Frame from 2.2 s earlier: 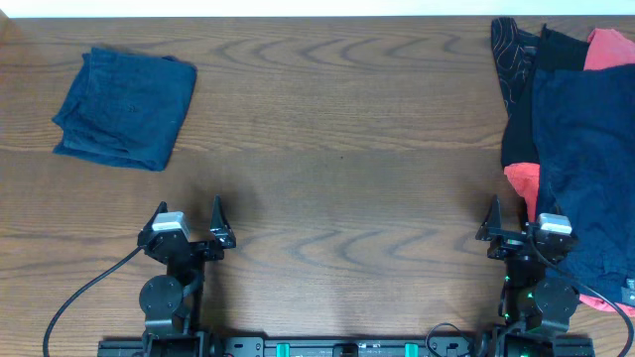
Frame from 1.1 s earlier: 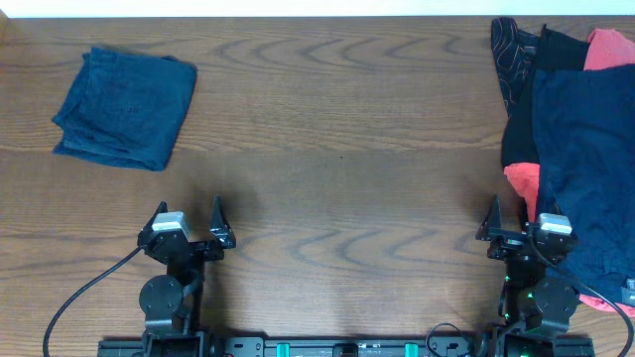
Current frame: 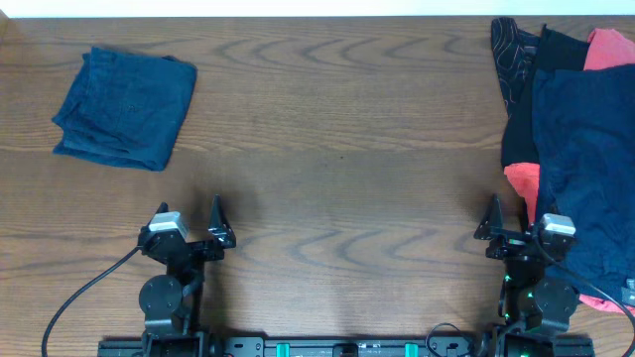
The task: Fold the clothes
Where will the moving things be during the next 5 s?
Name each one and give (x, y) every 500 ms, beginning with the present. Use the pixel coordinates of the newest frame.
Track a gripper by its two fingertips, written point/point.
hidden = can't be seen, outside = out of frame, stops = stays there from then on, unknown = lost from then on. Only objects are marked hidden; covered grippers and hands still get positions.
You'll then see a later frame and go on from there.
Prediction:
navy blue shorts: (588, 180) (588, 180) (588, 180) (588, 180) (588, 180) (588, 180) (577, 178) (544, 178) (480, 167) (447, 152) (444, 149)
red printed t-shirt: (587, 174) (587, 174) (587, 174) (587, 174) (587, 174) (587, 174) (586, 170) (581, 162) (572, 160) stops
black garment with line pattern: (544, 131) (544, 131) (544, 131) (544, 131) (544, 131) (544, 131) (542, 128) (538, 119) (528, 113) stops
robot's left gripper: (167, 203)/(217, 198) (177, 203)/(225, 195) (181, 196)/(228, 184) (182, 198)/(230, 187) (182, 198)/(230, 187) (182, 198)/(230, 187) (182, 198)/(230, 187) (182, 198)/(230, 187) (182, 196)/(229, 184) (195, 194)/(240, 183) (282, 196)/(321, 187)
robot's right gripper: (495, 195)/(550, 205) (500, 167)/(554, 179) (509, 121)/(558, 129) (546, 147)/(575, 157) (539, 155)/(562, 163) (551, 159)/(559, 162) (563, 151)/(563, 151) (472, 121)/(472, 121) (365, 97)/(365, 97) (373, 134)/(404, 130) (498, 139)/(538, 150)

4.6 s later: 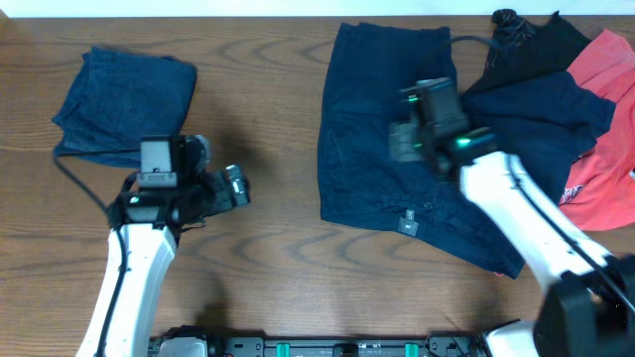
navy blue shorts: (444, 149) (444, 149) (398, 145) (351, 142) (341, 141) (334, 146) (321, 163) (313, 176) stops
red printed t-shirt: (570, 159) (570, 159) (557, 167) (545, 175) (543, 177) (543, 177) (540, 172) (538, 169) (548, 171) (574, 176) (596, 181)
black garment with line pattern: (526, 111) (526, 111) (518, 111) (510, 111) (508, 111) (508, 111) (508, 111) (508, 111) (514, 115) (528, 125) (540, 133)
robot's left gripper: (206, 194)/(250, 182) (300, 200)/(337, 191) (313, 208)/(314, 208) (201, 137)/(232, 121) (294, 212)/(326, 202) (312, 258)/(313, 258) (221, 252)/(222, 252) (198, 252)/(199, 251) (197, 247)/(199, 246) (197, 244)/(200, 242) (198, 240)/(200, 239)
robot's right gripper: (402, 133)/(436, 132) (505, 144)/(544, 156) (509, 147)/(548, 159) (499, 151)/(516, 155) (481, 169)/(500, 172) (480, 169)/(501, 172) (470, 168)/(483, 168) (450, 154)/(455, 155) (518, 186)/(525, 188) (539, 147)/(551, 152) (382, 163)/(386, 161)

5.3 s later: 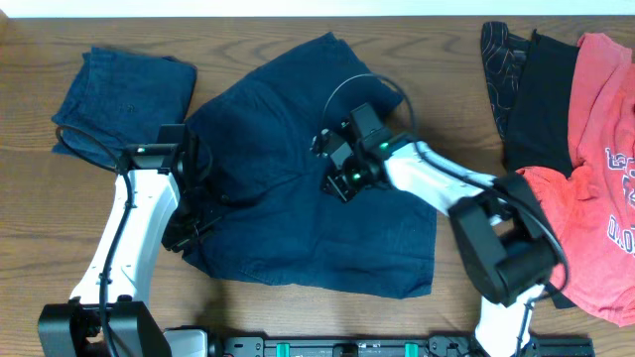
navy blue shorts: (313, 178) (346, 168) (378, 159) (382, 158) (378, 158) (377, 158) (377, 158) (377, 158) (373, 161) (370, 163) (369, 164)
robot's left gripper: (198, 239)/(200, 238) (219, 195)/(220, 195) (240, 165)/(241, 164) (257, 134)/(258, 133) (229, 74)/(230, 74) (233, 189)/(265, 160) (276, 254)/(313, 227) (288, 272)/(323, 247) (295, 268)/(297, 266) (285, 249)/(286, 248) (284, 252)/(284, 252)
robot's right gripper: (323, 187)/(327, 184) (377, 146)/(383, 144) (427, 148)/(437, 148) (438, 158)/(459, 158) (443, 146)/(475, 146) (463, 164)/(516, 179) (470, 213)/(509, 249) (467, 221)/(502, 259) (466, 222)/(502, 260) (457, 251)/(491, 289) (472, 240)/(489, 263)

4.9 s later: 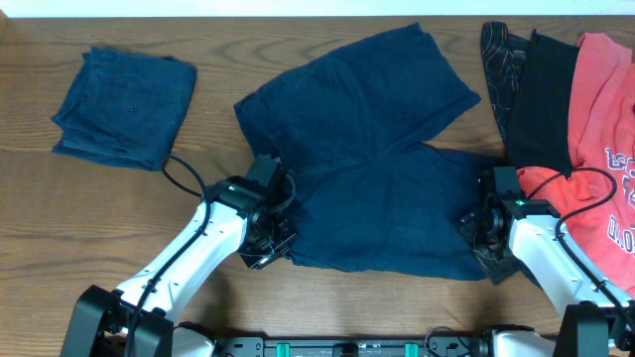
navy blue shorts: (369, 164) (369, 164) (369, 164) (369, 163) (365, 156) (362, 143) (346, 134) (333, 134) (333, 135) (333, 136) (359, 148)
robot's left gripper: (284, 252)/(285, 251) (283, 253)/(284, 252) (283, 253)/(284, 252) (283, 253)/(284, 252) (280, 257)/(281, 256) (266, 214)/(267, 214) (236, 164)/(237, 164) (217, 123)/(221, 119) (199, 134)/(223, 115) (205, 167)/(230, 150) (198, 194)/(236, 169)
robot's right gripper: (467, 236)/(492, 270) (483, 259)/(483, 259) (483, 257)/(506, 291) (493, 263)/(493, 264) (508, 228)/(508, 228) (524, 127)/(524, 127) (455, 72)/(455, 72) (414, 77)/(418, 77) (421, 101)/(437, 105) (420, 139)/(431, 141) (468, 182)/(475, 183)

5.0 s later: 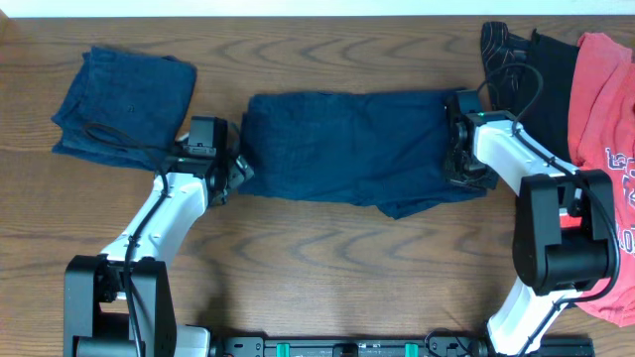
navy blue shorts: (362, 150) (362, 150) (361, 153) (346, 163) (323, 174) (316, 181) (327, 181) (345, 180) (351, 182) (354, 183) (356, 188)
robot's left gripper: (199, 191)/(237, 167) (226, 156)/(263, 138) (270, 154)/(272, 153) (256, 160)/(257, 159) (247, 147)/(248, 146) (244, 149)/(245, 148) (261, 146)/(262, 145) (338, 145)/(339, 145) (367, 147)/(383, 144) (312, 149)/(330, 143) (297, 195)/(315, 190)
robot's right gripper: (469, 182)/(476, 183) (456, 135)/(479, 140) (433, 127)/(451, 127) (375, 136)/(375, 136) (289, 193)/(291, 191) (370, 134)/(376, 133) (402, 188)/(407, 187) (401, 189)/(405, 188) (400, 198)/(404, 197) (424, 129)/(430, 129) (377, 213)/(382, 211)

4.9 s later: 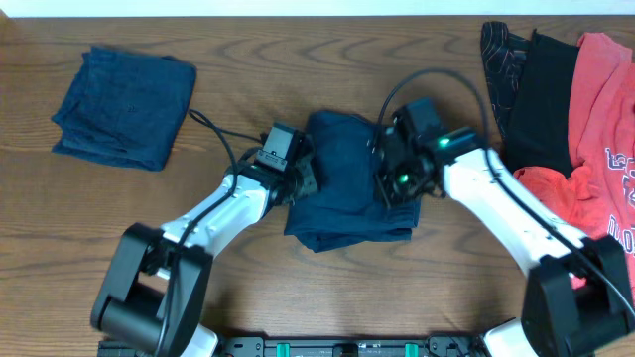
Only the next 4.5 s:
navy blue shorts: (354, 183) (365, 206) (367, 211) (364, 216) (363, 232) (363, 232) (363, 232) (371, 236) (278, 112) (152, 95)
robot's left gripper: (298, 184)/(317, 179) (316, 241)/(324, 238) (305, 201)/(345, 195) (272, 167)/(308, 163) (278, 245)/(306, 234) (280, 181)/(315, 174) (303, 198)/(335, 193) (336, 207)/(336, 207) (232, 97)/(233, 96) (85, 85)/(87, 84)
robot's right gripper: (377, 198)/(381, 196) (406, 182)/(420, 180) (410, 139)/(430, 138) (409, 144)/(432, 143) (411, 156)/(435, 154) (411, 160)/(437, 158) (411, 162)/(437, 160) stops

